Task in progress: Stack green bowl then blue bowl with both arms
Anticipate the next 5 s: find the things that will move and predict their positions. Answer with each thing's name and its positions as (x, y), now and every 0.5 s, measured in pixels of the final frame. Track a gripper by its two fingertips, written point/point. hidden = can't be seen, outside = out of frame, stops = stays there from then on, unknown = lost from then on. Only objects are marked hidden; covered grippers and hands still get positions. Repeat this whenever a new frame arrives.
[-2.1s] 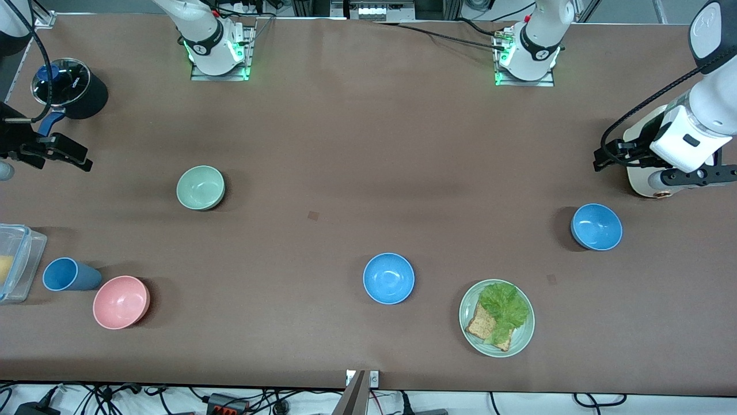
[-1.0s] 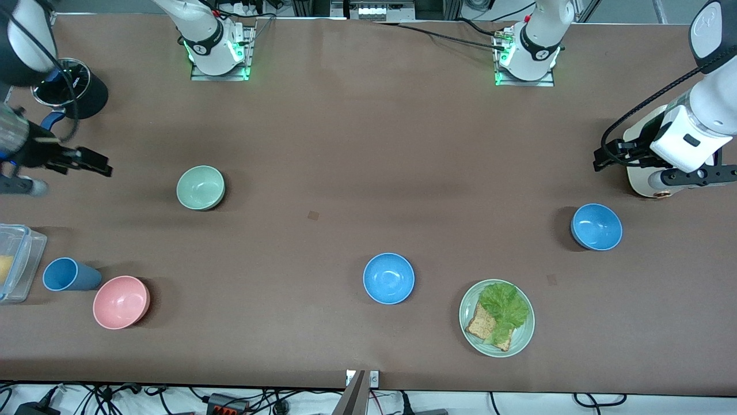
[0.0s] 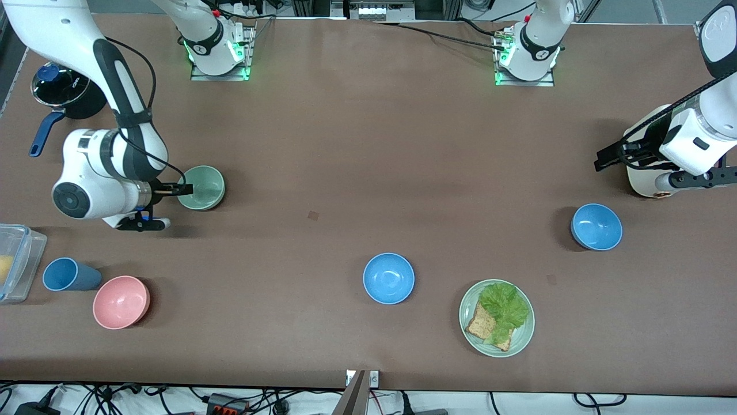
green bowl: (200, 188) (200, 188) (206, 189) (270, 196) (339, 179) (369, 165) stops
blue bowl: (597, 227) (597, 227) (597, 227) (597, 227) (597, 227) (597, 227) (597, 227) (597, 227) (597, 227) (590, 221) (578, 207)
robot's left gripper: (597, 167)/(637, 163) (596, 167)/(636, 163) (596, 166)/(636, 162) (596, 163)/(635, 160) (596, 163)/(635, 160) (612, 196)/(646, 192) (606, 216)/(638, 213) (598, 217)/(629, 216) (602, 220)/(629, 222) (605, 223)/(615, 224) (607, 221)/(609, 221)
robot's right gripper: (159, 187)/(189, 187) (174, 187)/(188, 187) (183, 188)/(184, 188) (242, 200)/(243, 200) (322, 180)/(323, 180) (349, 166)/(350, 166) (350, 166)/(358, 166) (308, 185)/(340, 190) (224, 206)/(260, 217) (142, 216)/(179, 226) (54, 207)/(94, 213)

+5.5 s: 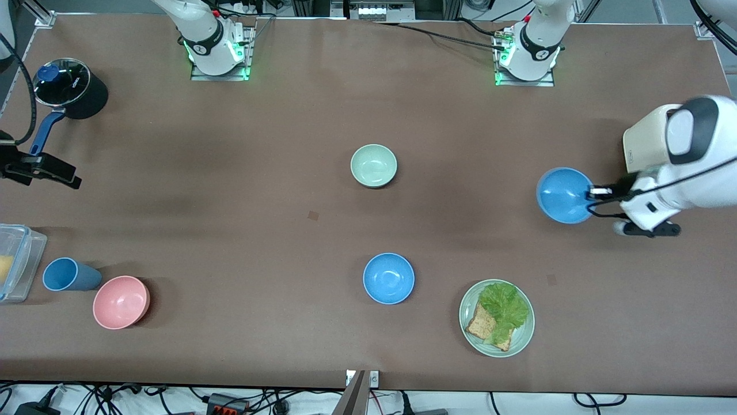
blue bowl: (565, 195) (482, 183) (415, 180) (385, 168) (380, 163) (375, 157) stops
robot's left gripper: (585, 196)/(587, 196) (501, 175)/(502, 174) (432, 168)/(433, 167) (399, 157)/(401, 156) (394, 152)/(396, 152) (390, 147)/(392, 147) (391, 148)/(392, 148) (396, 162)/(407, 155) (410, 172)/(428, 161) (451, 181)/(479, 170) (524, 193)/(560, 186)
robot's right gripper: (33, 181)/(78, 184) (55, 159)/(97, 162) (60, 152)/(102, 155) stops

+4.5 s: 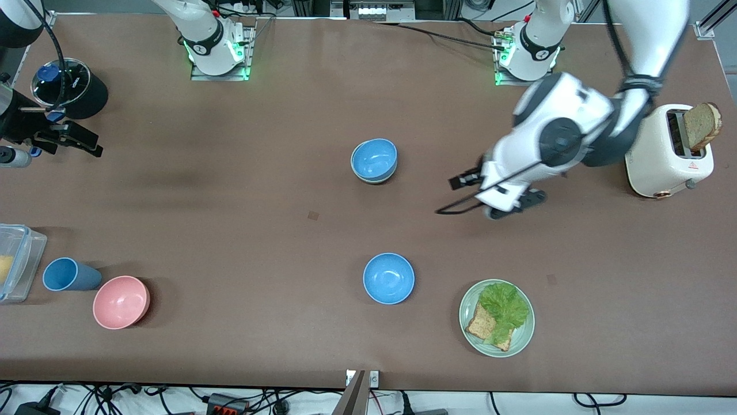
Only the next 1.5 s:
robot's left gripper: (457, 182)/(488, 171) (531, 193)/(568, 186) (616, 177)/(658, 170) (599, 172)/(642, 168)

